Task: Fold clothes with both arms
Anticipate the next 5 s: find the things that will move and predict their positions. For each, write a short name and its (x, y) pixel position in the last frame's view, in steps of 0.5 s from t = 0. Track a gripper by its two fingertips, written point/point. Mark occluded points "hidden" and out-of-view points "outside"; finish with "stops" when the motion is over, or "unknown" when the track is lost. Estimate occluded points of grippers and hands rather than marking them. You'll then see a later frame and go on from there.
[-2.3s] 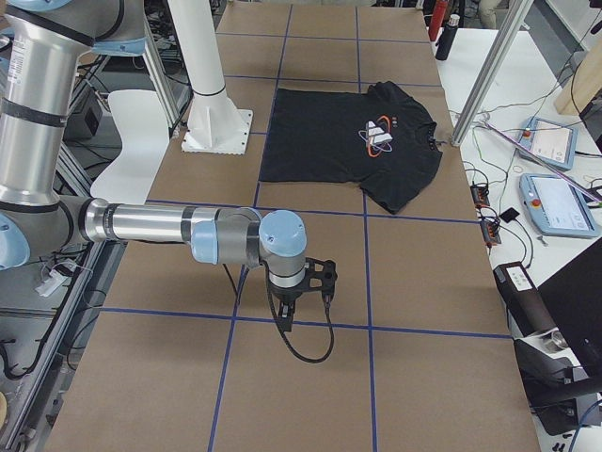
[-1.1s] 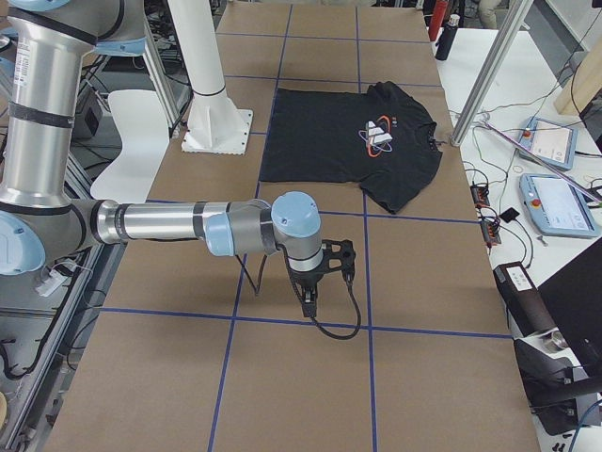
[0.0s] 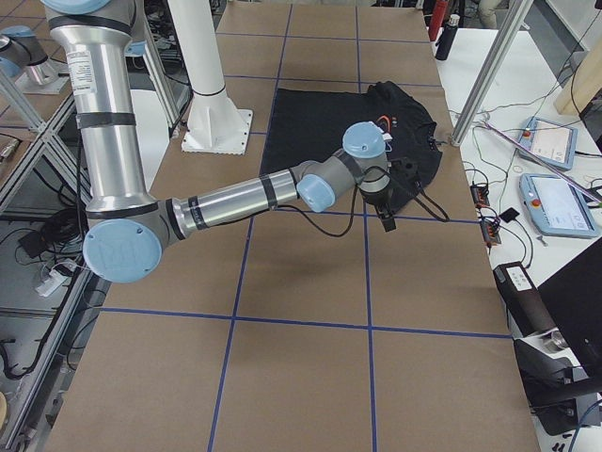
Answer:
robot's left gripper: outside outside outside outside outside outside outside outside outside outside/(364, 1) (388, 5)/(377, 15)
robot's right gripper: (377, 203)/(389, 229) (391, 184)/(398, 207) (396, 191)/(402, 212) (393, 195)/(398, 213) (392, 203)/(397, 214) (395, 208)/(395, 208) (399, 185)/(399, 186) (394, 152)/(394, 152) (388, 146)/(388, 146) (387, 143)/(387, 147) (395, 128)/(395, 144)

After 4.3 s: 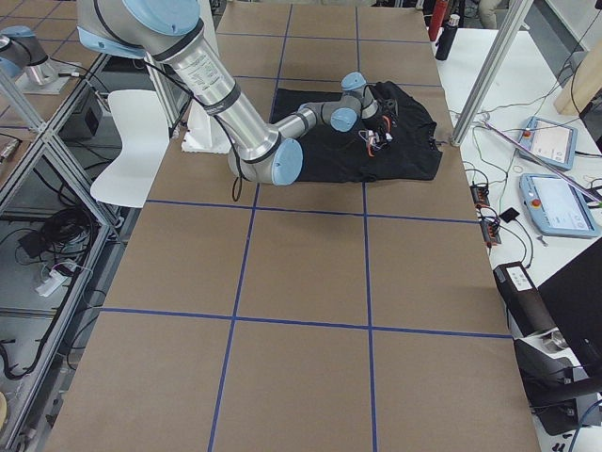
robot's left gripper: outside outside/(370, 5) (393, 20)/(384, 29) (399, 48)/(396, 57) (394, 69)/(394, 78) (391, 76)/(391, 83) (391, 78)/(391, 84) (391, 79)/(391, 83) (391, 81)/(391, 81) (394, 79)/(394, 79) (399, 79)/(399, 79)
robot's right gripper: (386, 146)/(386, 146) (391, 136)/(390, 146) (398, 129)/(399, 146) (391, 149)/(396, 170) (386, 162)/(393, 183) stops

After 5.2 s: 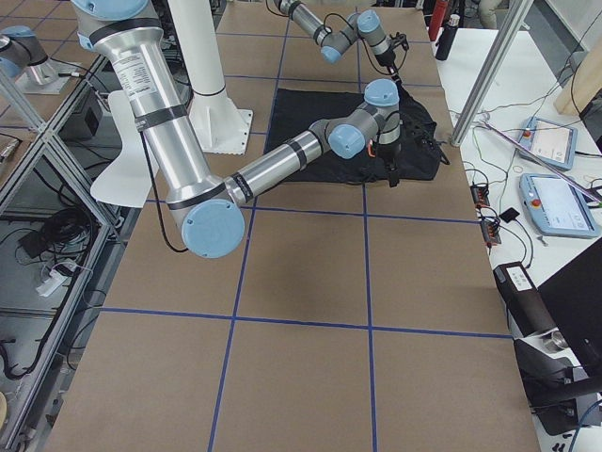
robot's left gripper: (400, 85)/(400, 85) (403, 99)/(403, 99) (405, 99)/(406, 100) (397, 85)/(397, 96) (371, 65)/(367, 76) (338, 59)/(333, 67) (308, 72)/(303, 80) (291, 78)/(288, 86) (281, 86)/(279, 91) stops
robot's right gripper: (387, 164)/(393, 185) (386, 164)/(393, 185) (385, 163)/(391, 184) (382, 156)/(387, 177) (356, 142)/(357, 163) (313, 144)/(310, 163) (290, 151)/(287, 170) stops

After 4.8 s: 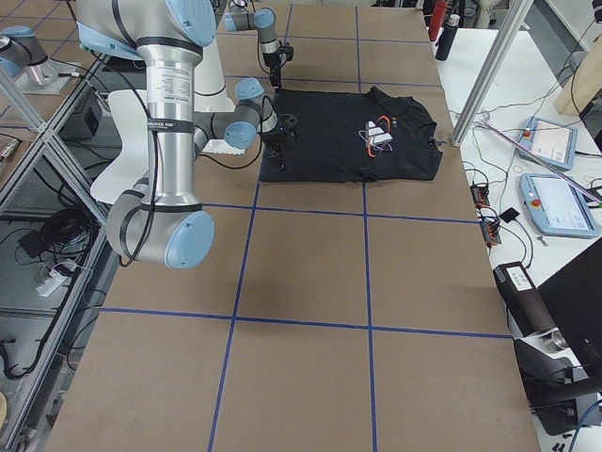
black t-shirt: (352, 137) (352, 137) (352, 137) (352, 137) (352, 137) (352, 137) (352, 137) (352, 137) (352, 137) (345, 135) (329, 132)
robot's left gripper: (280, 88)/(278, 93) (280, 89)/(279, 92) (280, 89)/(279, 91) (280, 90)/(280, 90) (280, 90)/(280, 90) (281, 90)/(281, 90) (283, 89)/(283, 89) (283, 89)/(283, 89) (283, 89)/(283, 89) (281, 84)/(281, 84) (268, 57)/(268, 57)
robot's right gripper: (288, 151)/(285, 169) (288, 151)/(285, 169) (287, 151)/(285, 169) (285, 153)/(283, 171) (282, 159)/(280, 178) (273, 169)/(270, 185) (266, 174)/(264, 184) (263, 176)/(261, 184) (262, 179)/(262, 180) (264, 168)/(264, 169) (243, 134)/(242, 134)

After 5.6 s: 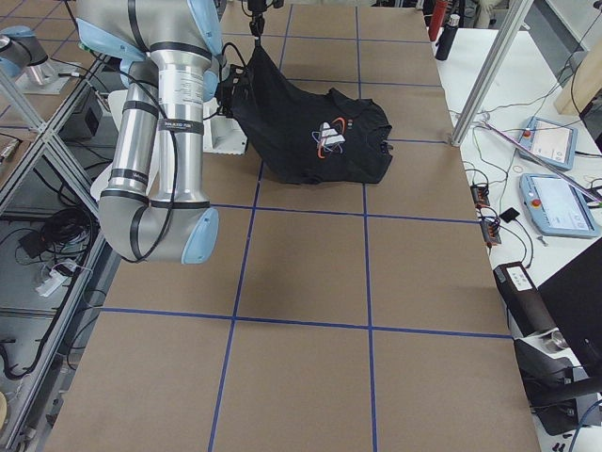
black t-shirt: (310, 129) (324, 133) (336, 137) (340, 137) (344, 137) stops
robot's left gripper: (259, 48)/(259, 48) (290, 65)/(290, 65) (329, 56)/(329, 56) (355, 53)/(355, 53) (373, 75)/(373, 75) (377, 86)/(377, 86) (377, 86)/(377, 86) (377, 86)/(377, 86) (378, 84)/(378, 86) (378, 78)/(376, 88) (362, 70)/(357, 80)
robot's right gripper: (232, 117)/(232, 117) (281, 126)/(281, 127) (320, 128)/(320, 128) (348, 132)/(348, 132) (362, 147)/(362, 147) (369, 163)/(369, 163) (373, 166)/(373, 166) (375, 169)/(375, 169) (375, 173)/(375, 174) (378, 166)/(375, 175) (374, 155)/(371, 171)

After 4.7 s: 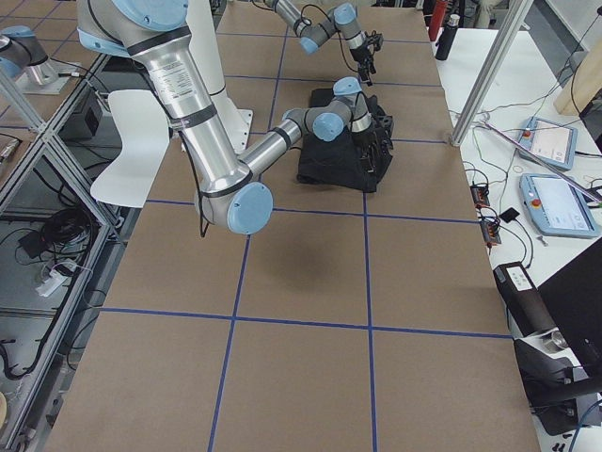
black t-shirt: (345, 140) (345, 140) (345, 140) (344, 139) (343, 138) (342, 136) (359, 119) (371, 111) (376, 110) stops
robot's left gripper: (375, 74)/(371, 86) (353, 69)/(348, 78) (326, 83)/(321, 90) (318, 91)/(315, 96) (316, 95)/(316, 95) (322, 86)/(322, 86) (368, 72)/(368, 72) (405, 68)/(405, 68) (413, 47)/(408, 54) (408, 36)/(400, 48) (407, 37)/(399, 49)
robot's right gripper: (377, 162)/(375, 175) (373, 153)/(370, 170) (372, 152)/(369, 169) (371, 152)/(369, 169) (371, 152)/(368, 169) (369, 151)/(366, 168) (367, 150)/(364, 167) (365, 148)/(362, 165) (361, 142)/(358, 158) (364, 128)/(358, 144) (353, 130)/(348, 144)

